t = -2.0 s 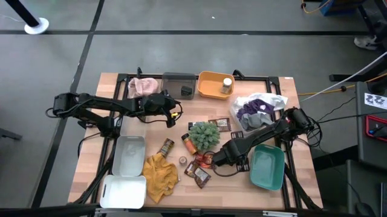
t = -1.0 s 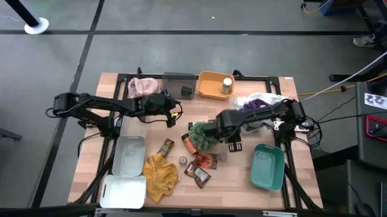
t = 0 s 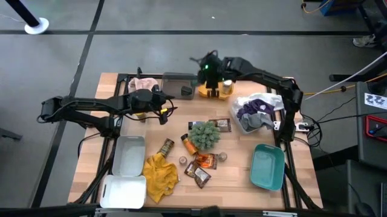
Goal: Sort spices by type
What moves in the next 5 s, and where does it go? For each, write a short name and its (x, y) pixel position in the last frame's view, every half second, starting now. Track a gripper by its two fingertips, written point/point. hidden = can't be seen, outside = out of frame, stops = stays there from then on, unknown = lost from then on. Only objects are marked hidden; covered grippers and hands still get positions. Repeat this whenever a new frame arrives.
robot's left gripper: (175, 99)/(177, 107) (175, 99)/(177, 108) (175, 99)/(177, 108) (175, 99)/(177, 108) (175, 100)/(177, 108) (177, 114)/(178, 123) (168, 133)/(170, 140) (173, 140)/(172, 149) (183, 153)/(181, 163) (187, 157)/(184, 167) (187, 157)/(184, 167)
robot's right gripper: (205, 82)/(205, 77) (198, 79)/(198, 74) (197, 83)/(197, 78) (197, 84)/(197, 78) (198, 83)/(198, 76) (203, 79)/(204, 72) (197, 79)/(196, 72) (204, 96)/(202, 88) (208, 114)/(207, 106) (221, 159)/(219, 149) (231, 176)/(230, 166)

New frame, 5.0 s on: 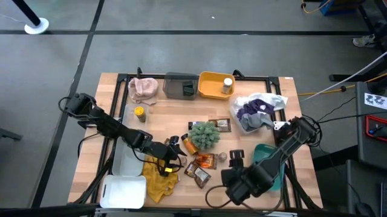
robot's right gripper: (231, 176)/(230, 166) (228, 165)/(228, 157) (226, 160)/(225, 153) (224, 160)/(223, 153) (224, 160)/(223, 152) (223, 161)/(222, 153) (223, 162)/(222, 154) (228, 160)/(227, 153) (237, 164)/(236, 157) (250, 176)/(250, 169) (257, 184)/(260, 177)

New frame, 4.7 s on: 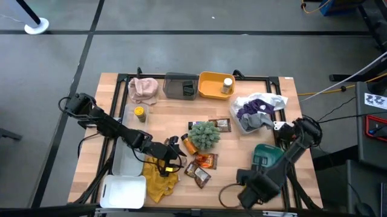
robot's right gripper: (254, 181)/(256, 174) (259, 181)/(261, 174) (259, 175)/(262, 168) (258, 179)/(260, 173) (258, 180)/(261, 171) (258, 179)/(261, 169) (256, 181)/(259, 171) (255, 174)/(258, 164) (241, 173)/(245, 163) (231, 176)/(234, 165) (220, 175)/(222, 164)

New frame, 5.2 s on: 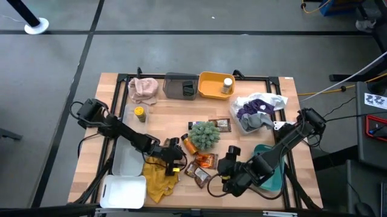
small reddish spice jar with silver lid: (183, 159) (185, 157) (193, 156) (201, 156) (205, 156) (205, 155) (208, 155) (218, 155) (248, 154) (261, 155) (261, 152)
robot's left gripper: (186, 156)/(185, 165) (187, 156)/(187, 162) (199, 156)/(198, 163) (207, 153)/(207, 161) (210, 153)/(209, 160) (210, 153)/(209, 160) (210, 152)/(209, 162) (203, 149)/(202, 160) stops
robot's right gripper: (217, 174)/(220, 162) (215, 175)/(218, 163) (218, 175)/(220, 163) (212, 169)/(216, 158) (208, 162)/(212, 151) (205, 159)/(209, 149) (206, 161)/(209, 153) (217, 163)/(220, 156) (247, 159)/(252, 152) (257, 158)/(262, 152) (258, 156)/(262, 151)

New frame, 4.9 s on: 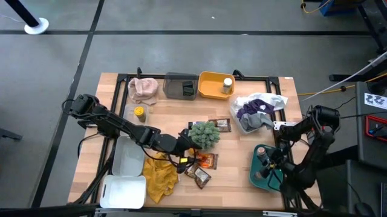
small glass shaker with silver lid: (259, 174) (258, 174) (258, 174) (257, 173) (255, 168) (253, 163) (250, 161) stops
small reddish spice jar with silver lid: (261, 153) (261, 151) (261, 151) (262, 150) (265, 152) (267, 154) (268, 155) (269, 155) hidden (269, 155) (269, 155)
teal plastic bin: (267, 167) (267, 166) (267, 166) (266, 166) (265, 162) (264, 159) stops
robot's left gripper: (202, 149)/(201, 160) (202, 149)/(201, 160) (202, 149)/(201, 160) (202, 149)/(201, 160) (202, 148)/(202, 159) (202, 148)/(202, 159) (202, 148)/(202, 159) (210, 153)/(209, 163) (204, 155)/(203, 165) (202, 154)/(201, 164) (202, 157)/(201, 161)
robot's right gripper: (258, 156)/(263, 151) (258, 154)/(263, 150) (258, 155)/(263, 150) (258, 154)/(263, 149) (261, 155)/(269, 148) (263, 156)/(271, 149) (266, 156)/(275, 148) (257, 161)/(264, 151) (249, 155)/(257, 145) (243, 158)/(249, 147) (242, 158)/(248, 147)

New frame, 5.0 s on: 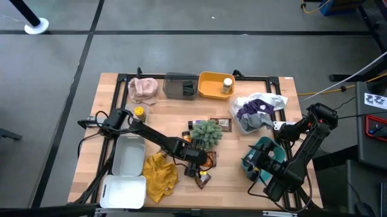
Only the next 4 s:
orange-red spice packet: (205, 159) (203, 158) (163, 182) (134, 192) (132, 190) (131, 190) (131, 190) (131, 189) hidden
robot's left gripper: (202, 157)/(201, 161) (199, 159)/(199, 161) (155, 184)/(155, 186) (130, 192)/(131, 195) (128, 189)/(130, 191) (128, 189)/(130, 192) (122, 190)/(125, 194) (121, 189)/(127, 196) (133, 180)/(138, 187)
robot's right gripper: (242, 158)/(248, 147) (241, 159)/(247, 148) (241, 159)/(247, 148) (241, 159)/(247, 148) (240, 160)/(246, 149) (238, 158)/(244, 146) (236, 150)/(241, 139) (236, 141)/(237, 130) (231, 135)/(229, 123)

